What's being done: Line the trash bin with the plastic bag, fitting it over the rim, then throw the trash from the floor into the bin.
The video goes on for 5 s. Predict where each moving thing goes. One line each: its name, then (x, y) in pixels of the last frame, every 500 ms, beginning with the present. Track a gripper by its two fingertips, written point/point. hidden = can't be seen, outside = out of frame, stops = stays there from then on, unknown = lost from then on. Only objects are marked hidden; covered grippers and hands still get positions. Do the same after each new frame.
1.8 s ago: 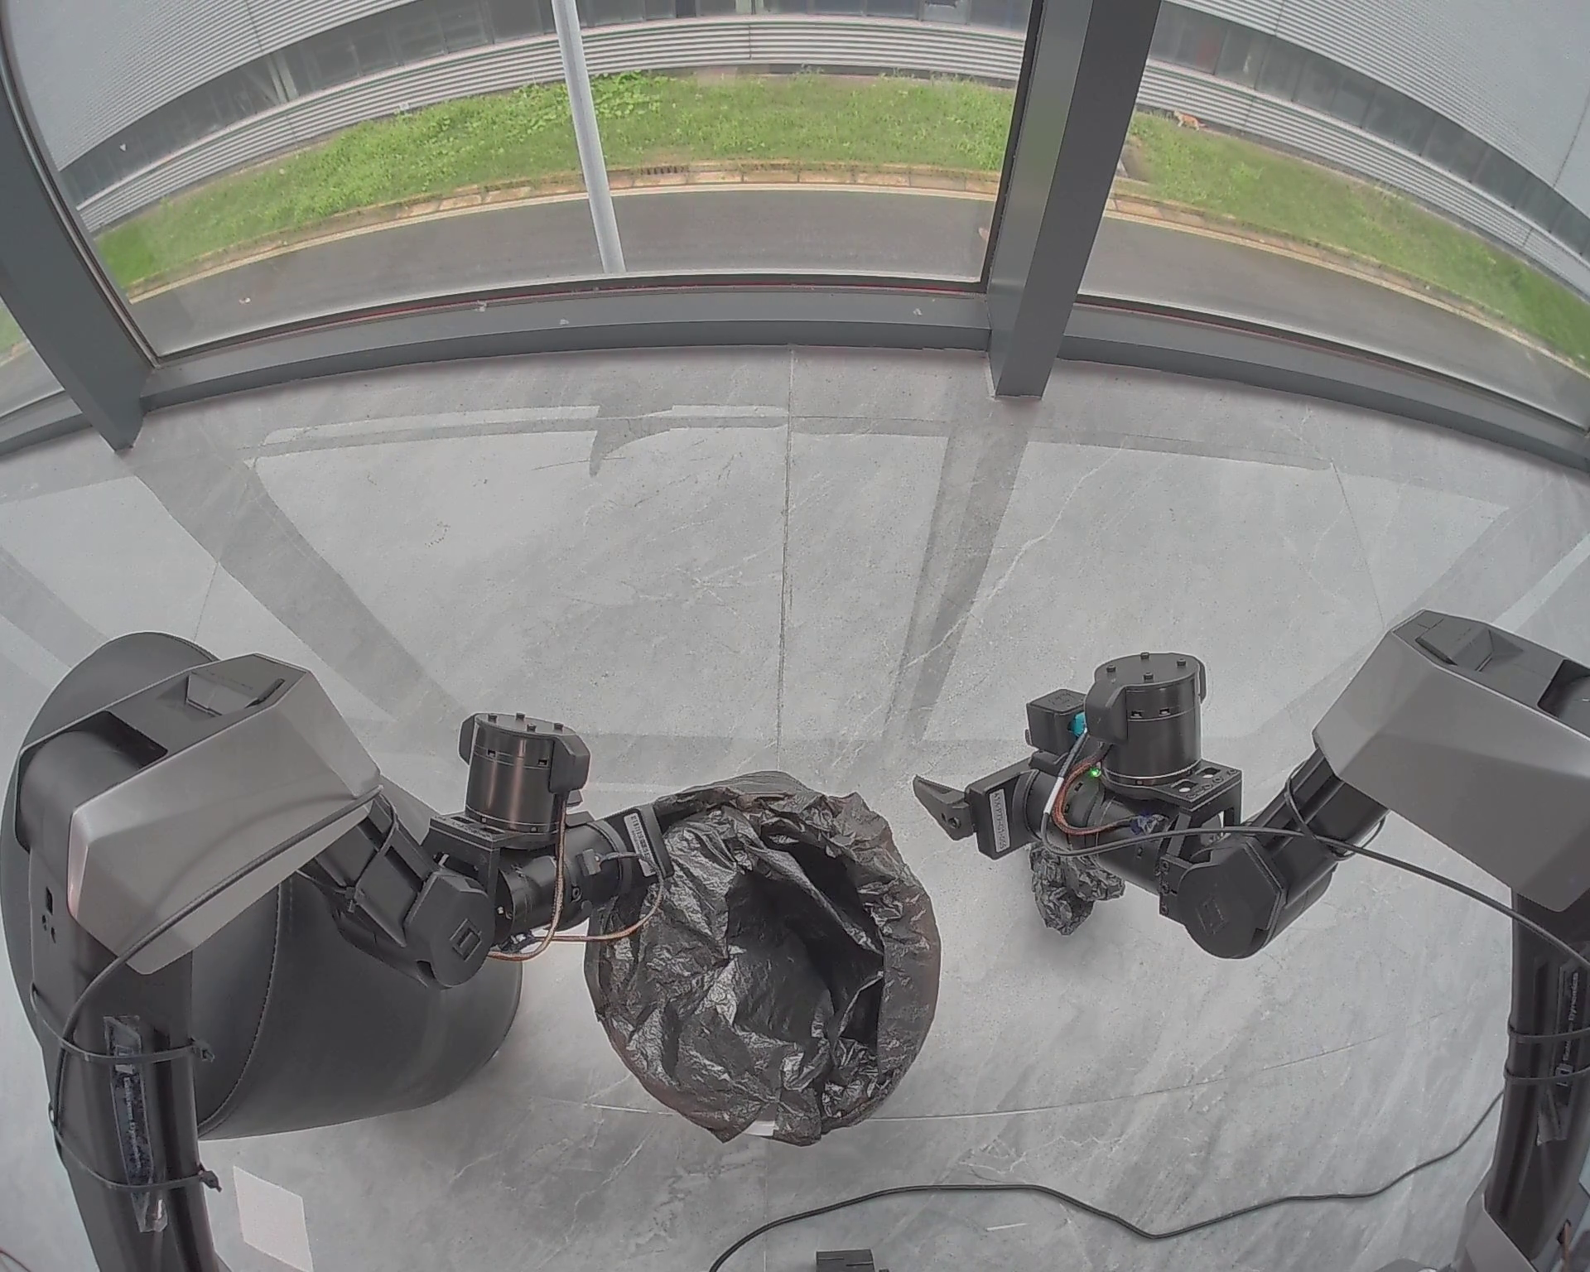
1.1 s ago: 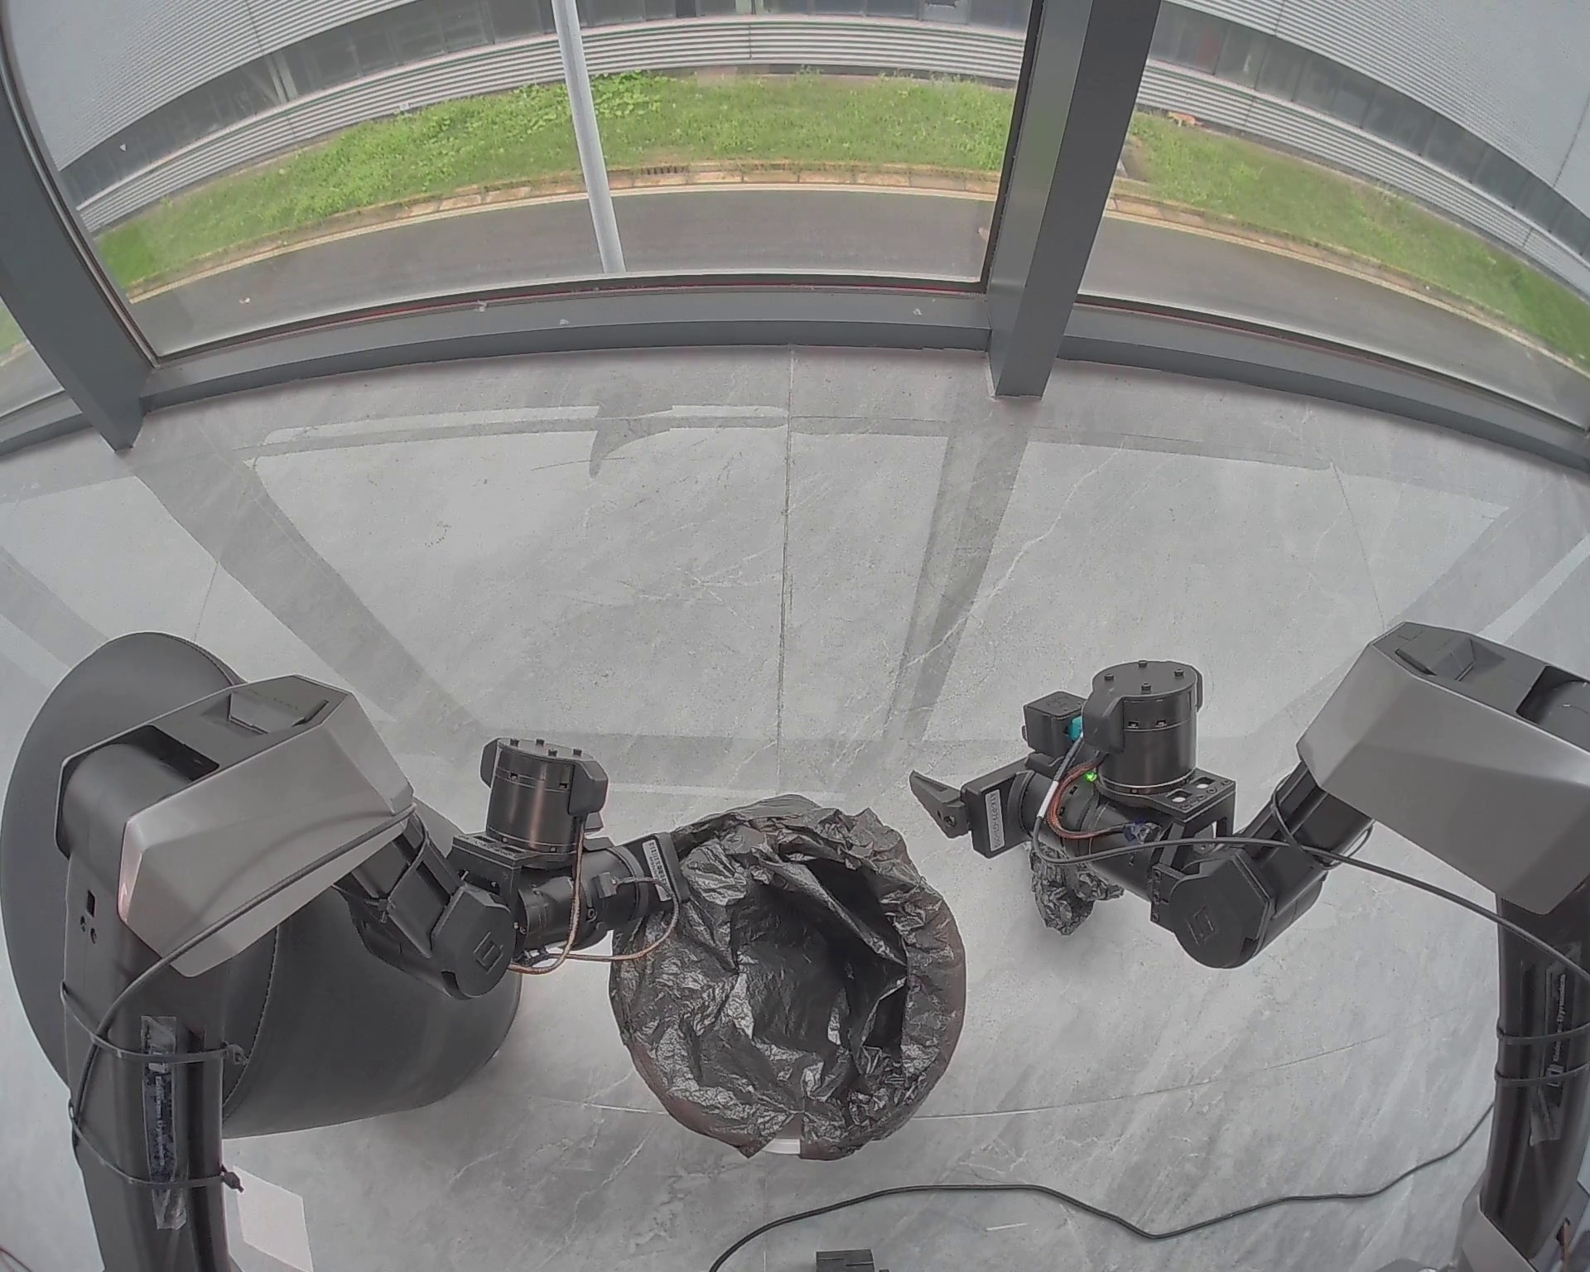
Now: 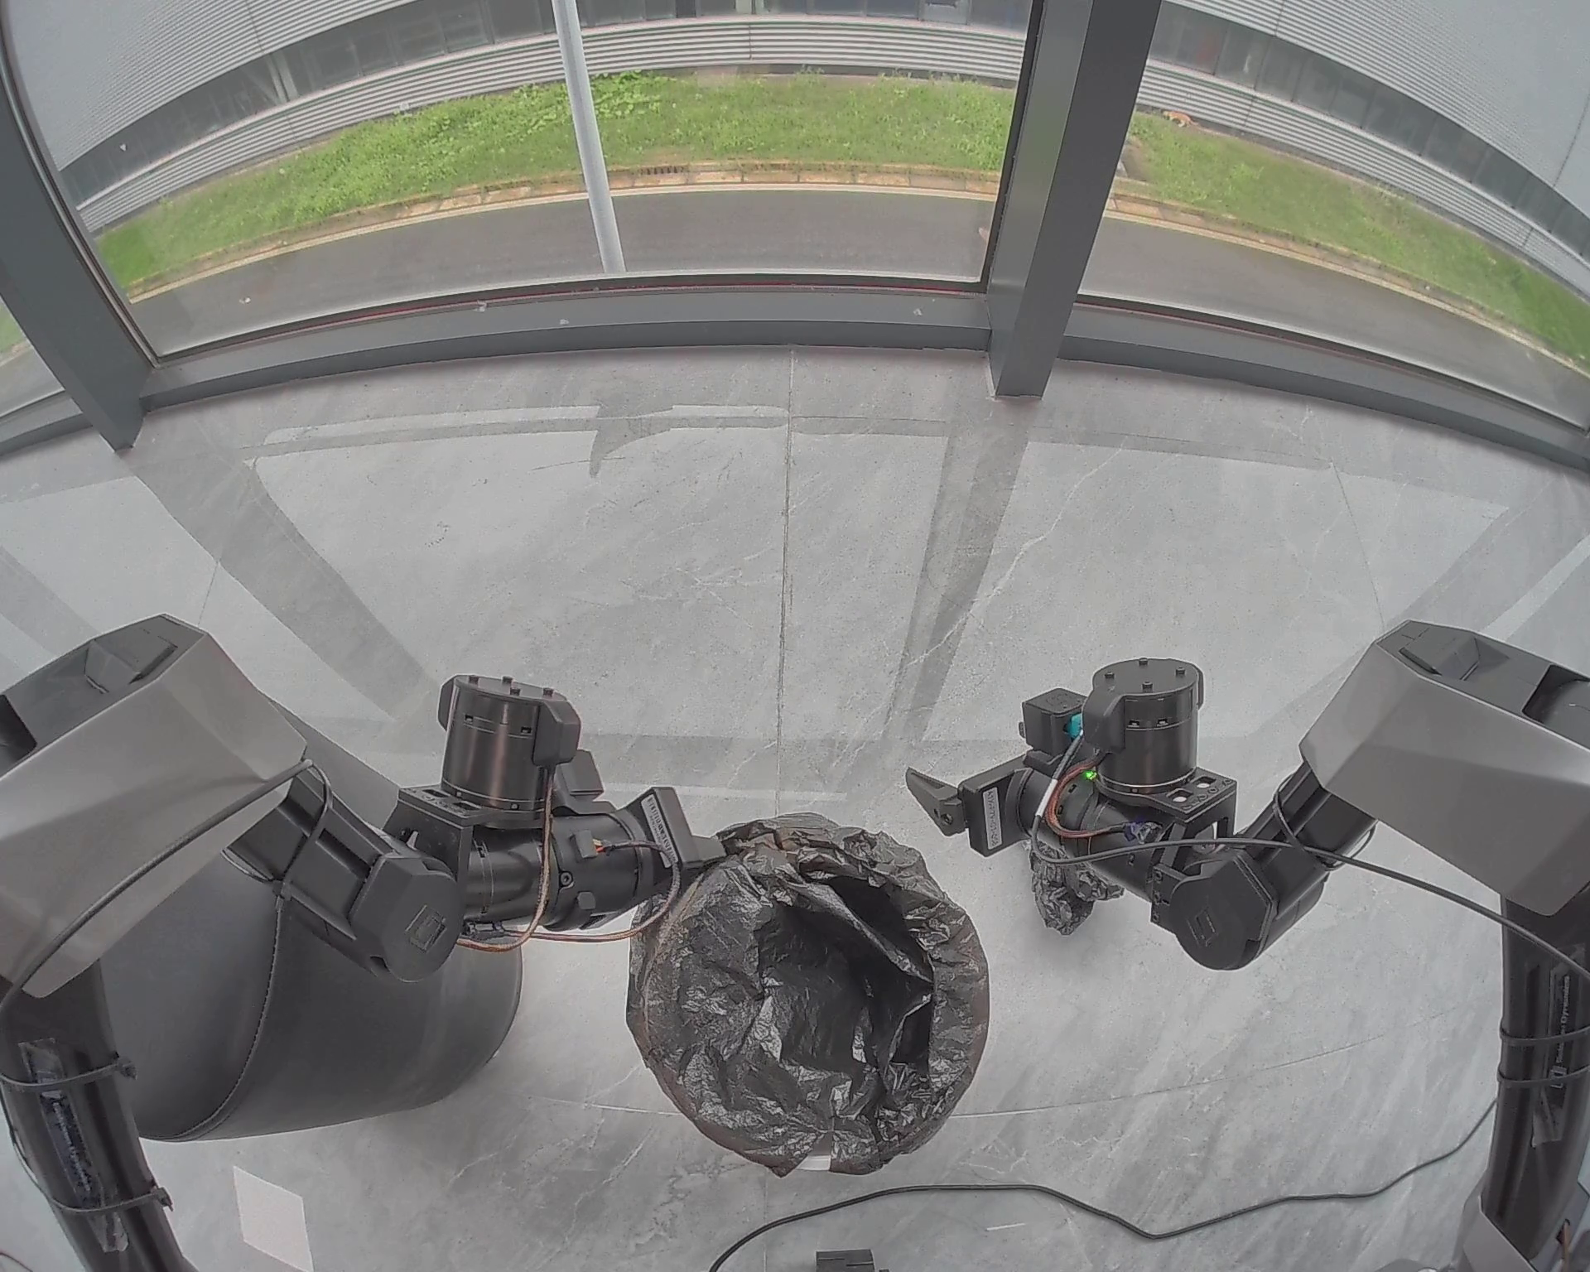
robot's left gripper: (724, 851)/(727, 848) (788, 841)/(792, 839) (775, 842)/(779, 840) (766, 862)/(770, 860) (755, 831)/(758, 829) (716, 853)/(720, 851) (647, 869)/(652, 868) (648, 889)/(653, 888) (656, 907)/(661, 906) (660, 918)/(665, 917) (662, 923)/(667, 922)
robot's right gripper: (915, 776)/(1021, 732) (915, 777)/(1021, 736) (915, 778)/(1021, 736) (915, 778)/(1021, 737) (915, 778)/(1021, 737) (946, 791)/(1048, 752) (1027, 774)/(1116, 745) (1039, 794)/(1124, 766) (1030, 792)/(1112, 763) (1048, 796)/(1084, 783) (1066, 784)/(1074, 782)

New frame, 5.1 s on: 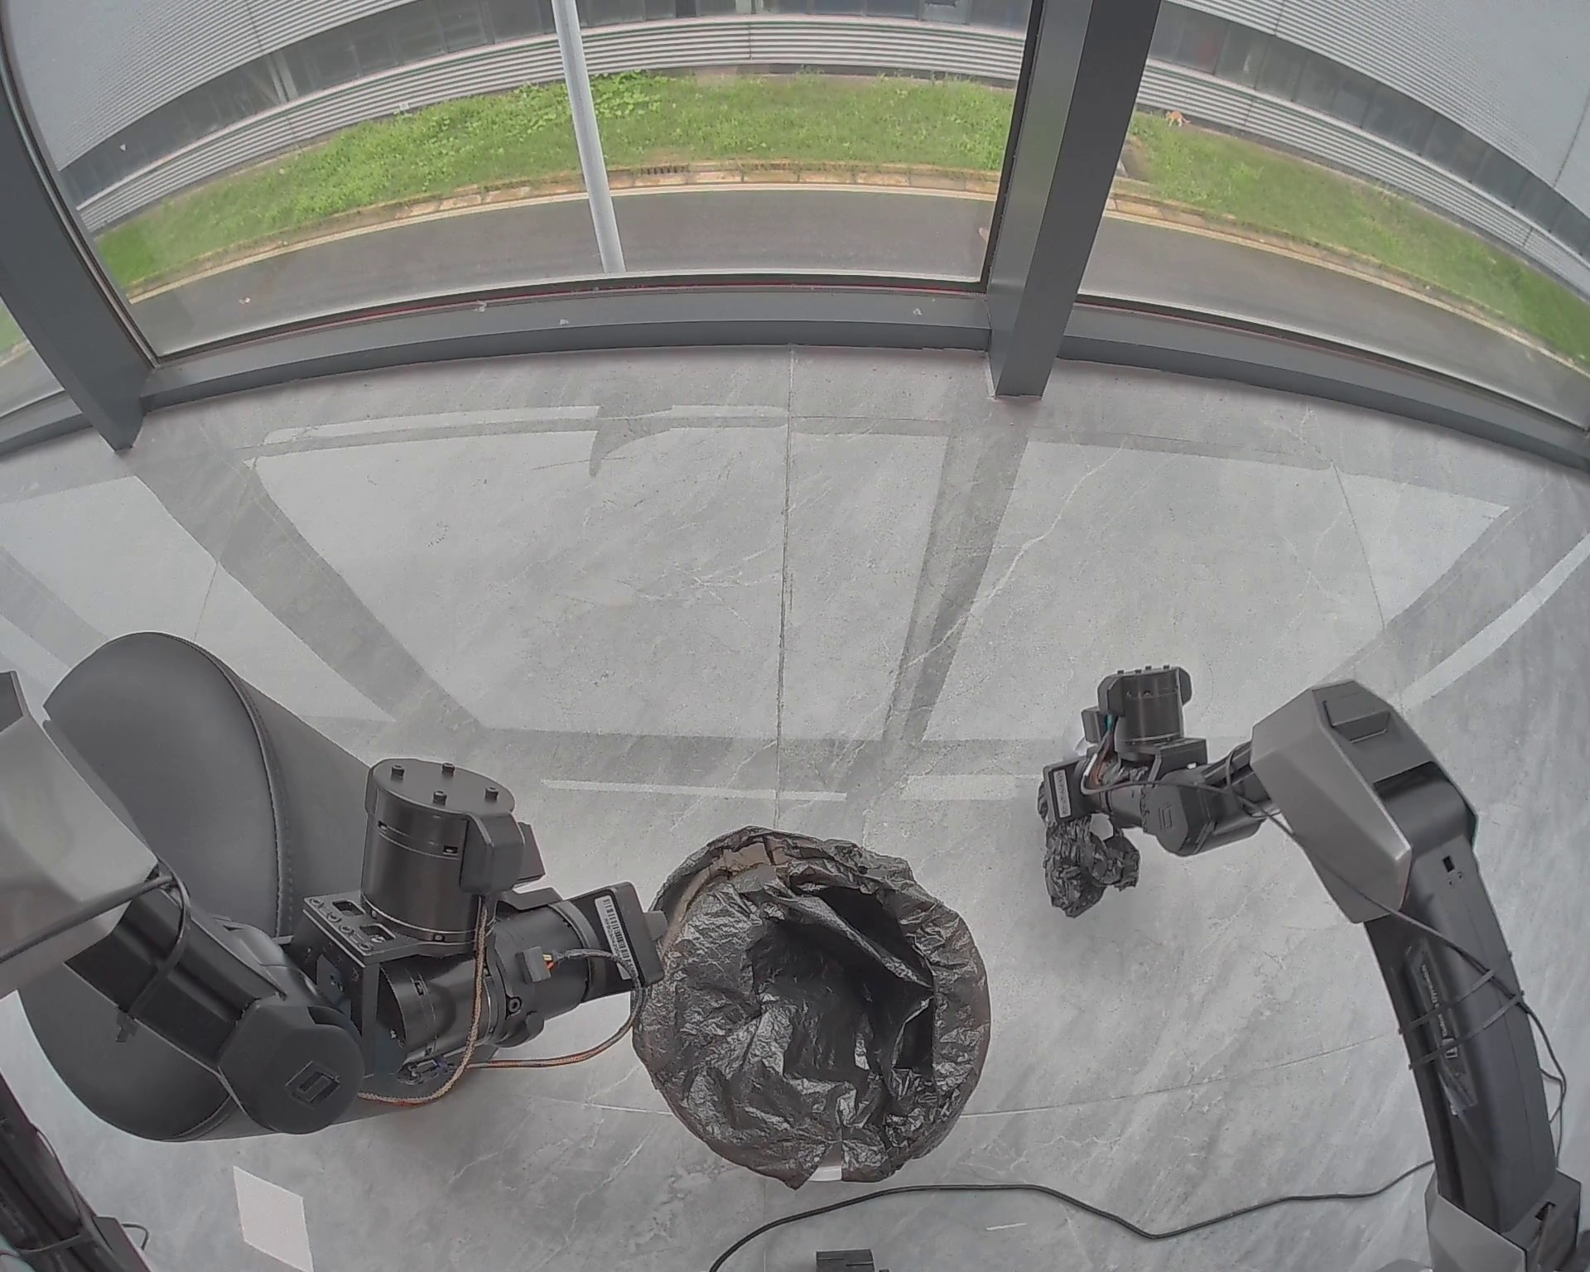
crumpled black and white trash: (1083, 830) (992, 761) (839, 917) (814, 1012) (811, 1035) stops
robot's left gripper: (662, 923)/(667, 922) (661, 914)/(665, 913) (659, 914)/(664, 913) (653, 907)/(657, 905) (635, 894)/(640, 893) (636, 895)/(640, 893) (636, 895)/(640, 893) stops
robot's right gripper: (1063, 771)/(1071, 769) (927, 637)/(938, 636) (710, 812)/(725, 812) (719, 938)/(731, 936) (756, 963)/(767, 962) (721, 973)/(827, 960) (674, 926)/(803, 912) (694, 1019)/(817, 1008) (710, 1029)/(831, 1020) (709, 1064)/(834, 1051) (675, 1072)/(802, 1057)

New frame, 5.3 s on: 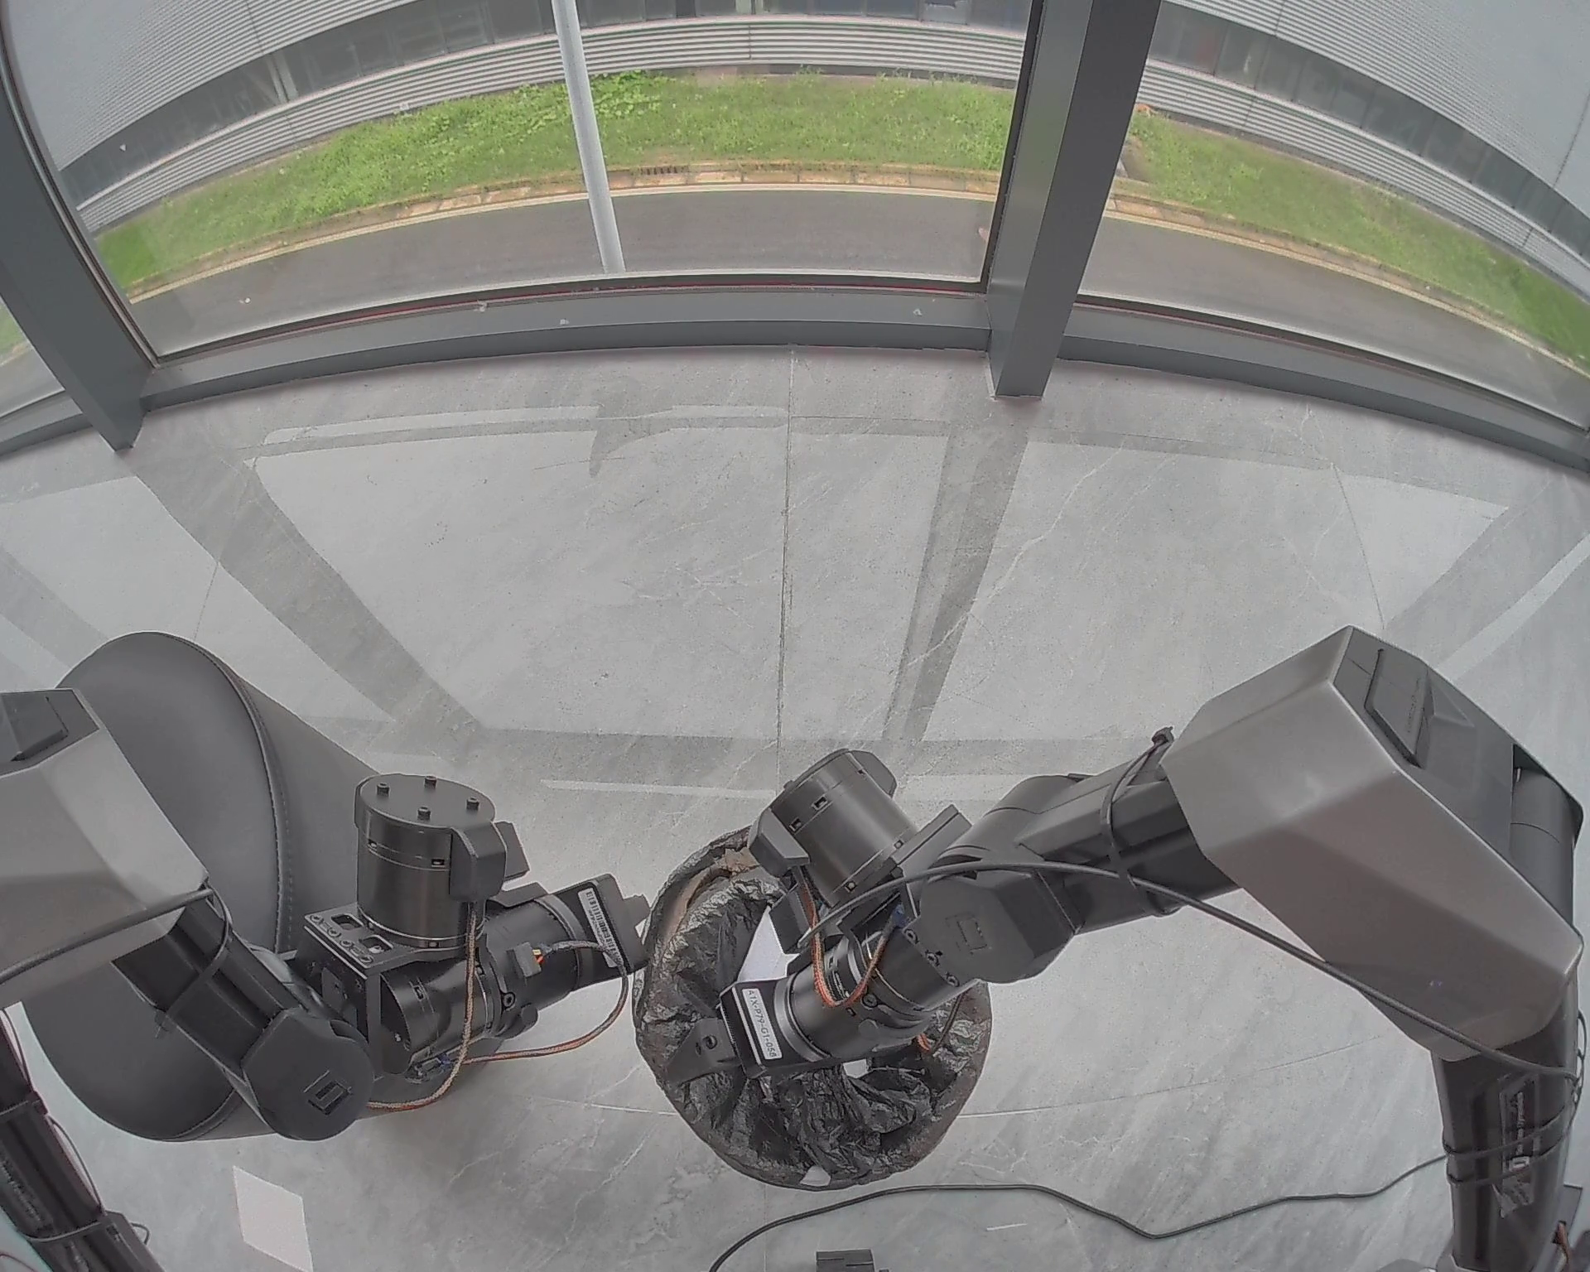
round trash bin: (810, 1004) (828, 1022) (846, 1040) (873, 1070) (900, 1088) (907, 1105) stops
black plastic bin liner: (810, 1006) (829, 1024) (848, 1042) (876, 1072) (902, 1089) (909, 1106) stops
crumpled black and white trash: (817, 1043) (839, 1067) (861, 1091) (897, 1124) (928, 1135) (934, 1139) stops
robot's left gripper: (644, 906)/(649, 905) (646, 910)/(650, 909) (648, 919)/(653, 917) (650, 922)/(654, 920) (650, 923)/(655, 921) (653, 925)/(657, 924) (653, 924)/(658, 923) (643, 899)/(648, 898) (572, 806)/(577, 804) (388, 768)/(393, 768) (159, 816)/(163, 817)
robot's right gripper: (679, 1077)/(804, 1059) (692, 1013)/(816, 1004) (804, 1146)/(924, 1127) (881, 1237)/(1002, 1207) (916, 1242)/(1038, 1202) (903, 1217)/(1028, 1173) (869, 1207)/(998, 1155) (886, 1204)/(1055, 1174) (1046, 968)/(1209, 1009) (1383, 775)/(1500, 755) outside

